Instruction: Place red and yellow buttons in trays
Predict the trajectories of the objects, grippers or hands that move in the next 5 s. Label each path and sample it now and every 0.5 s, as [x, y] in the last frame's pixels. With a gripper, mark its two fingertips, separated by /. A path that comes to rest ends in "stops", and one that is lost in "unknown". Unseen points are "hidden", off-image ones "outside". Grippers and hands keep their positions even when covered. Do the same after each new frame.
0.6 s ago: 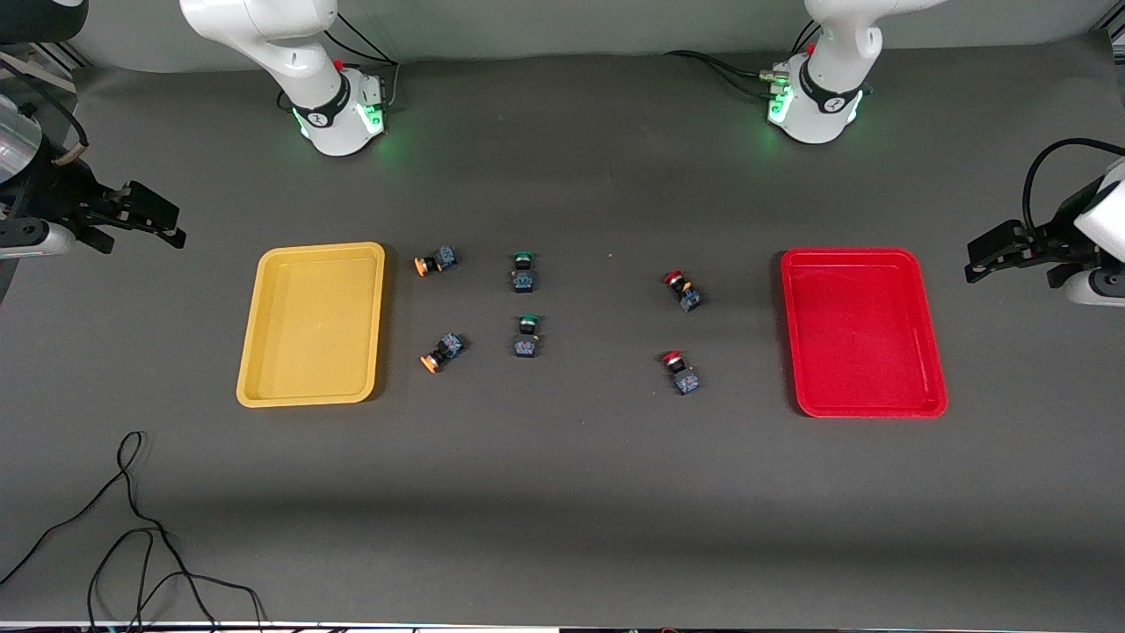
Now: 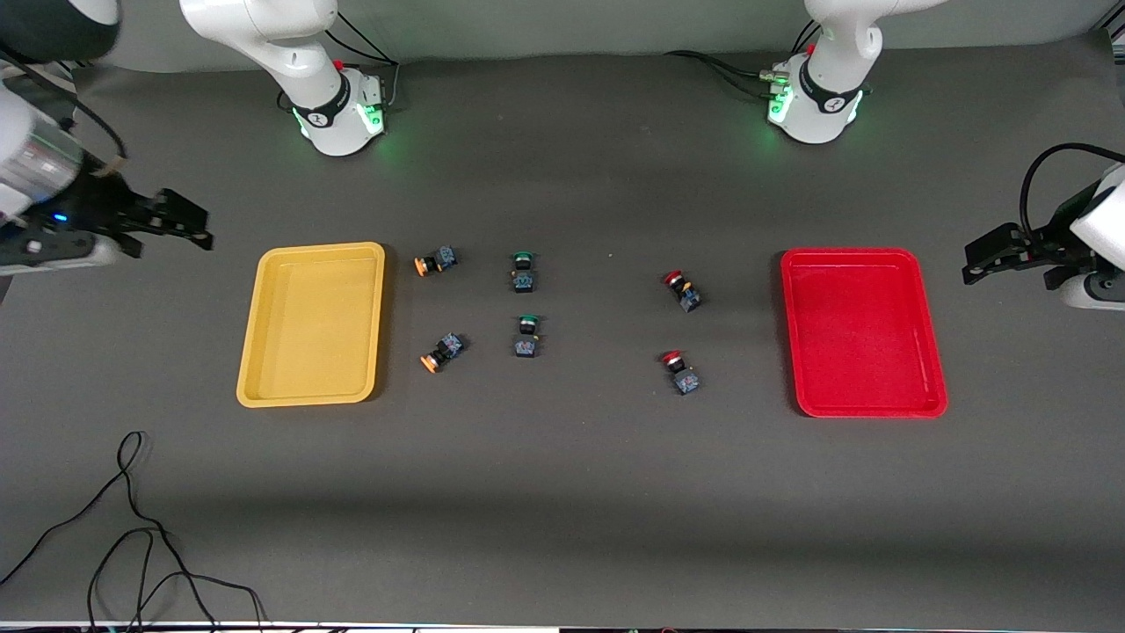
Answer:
yellow push button: [434, 262] [434, 262] [434, 262] [434, 262] [434, 262] [432, 262] [401, 260] [319, 263] [315, 281] [320, 290] [320, 290]
red push button: [682, 290] [682, 290] [682, 290] [682, 290] [682, 290] [682, 290] hidden hidden hidden hidden [838, 278]
robot's left gripper: [968, 278]/[1044, 282] [893, 293]/[961, 293] [751, 337]/[806, 326] [686, 327]/[734, 313] [683, 326]/[726, 314] [669, 310]/[710, 297] [670, 295]/[692, 288] [675, 304]/[690, 300] [759, 312]/[777, 307] [843, 302]/[860, 299] [833, 284]/[848, 281]
robot's right gripper: [146, 252]/[211, 245] [300, 235]/[356, 247] [384, 224]/[421, 248] [413, 238]/[441, 266] [420, 245]/[446, 273] [431, 257]/[443, 270] [399, 253]/[413, 265] [317, 262]/[331, 271] [310, 279]/[325, 288] [292, 282]/[327, 302] [341, 292]/[378, 317]

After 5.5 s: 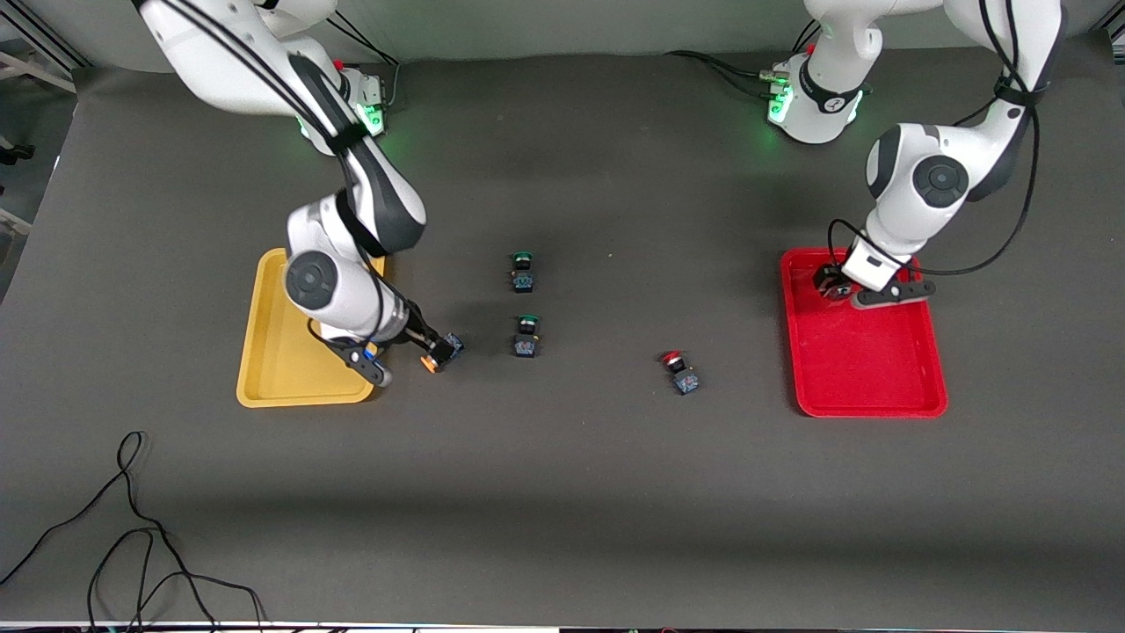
yellow push button: [441, 353] [441, 353] [437, 355] [351, 338] [334, 341] [319, 345] stops
red push button: [680, 371] [680, 371] [680, 371] [680, 371] hidden hidden hidden [907, 336] [887, 339] stops
robot's left gripper: [825, 293]/[862, 287] [797, 354]/[850, 348] [689, 389]/[734, 376] [665, 390]/[707, 375] [658, 370]/[681, 362] [716, 375]/[736, 369] [865, 344]/[887, 339] [890, 329]/[910, 326] [876, 334]/[912, 330] [926, 324]/[984, 317] [1004, 282]/[1082, 276]
robot's right gripper: [411, 323]/[446, 349] [431, 337]/[456, 358] [436, 344]/[451, 357] [349, 327]/[366, 341] [305, 327]/[322, 337] [310, 334]/[326, 344] [304, 337]/[334, 356] [254, 330]/[291, 349] [148, 261]/[201, 268] [102, 251]/[172, 252] [111, 241]/[180, 240]

